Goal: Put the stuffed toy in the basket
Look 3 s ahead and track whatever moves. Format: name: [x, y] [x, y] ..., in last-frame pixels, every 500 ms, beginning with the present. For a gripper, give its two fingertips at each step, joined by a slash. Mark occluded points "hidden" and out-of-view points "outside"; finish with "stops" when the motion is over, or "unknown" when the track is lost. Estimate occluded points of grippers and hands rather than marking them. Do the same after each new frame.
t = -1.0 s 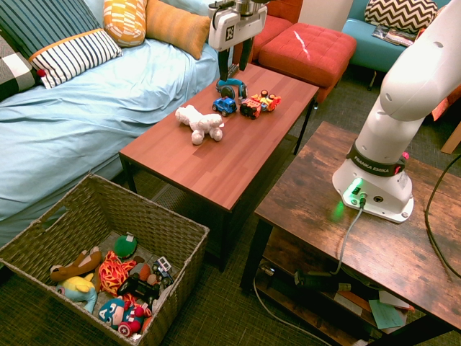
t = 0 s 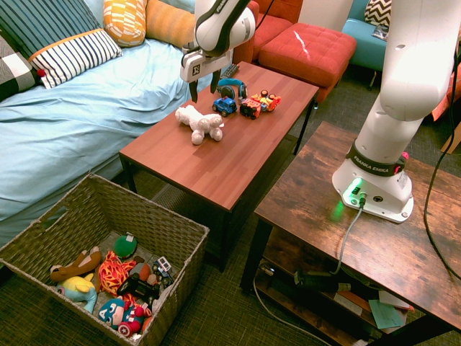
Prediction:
white stuffed animal: [200, 124] [200, 124] [200, 124] [191, 123] [183, 121] [170, 128] [136, 168]
gripper: [209, 95]/[194, 103] [205, 110]/[190, 118] [205, 118]/[190, 126] [204, 123]/[193, 128] [196, 119]/[191, 121] [154, 127]/[151, 129] [120, 170]/[117, 172]

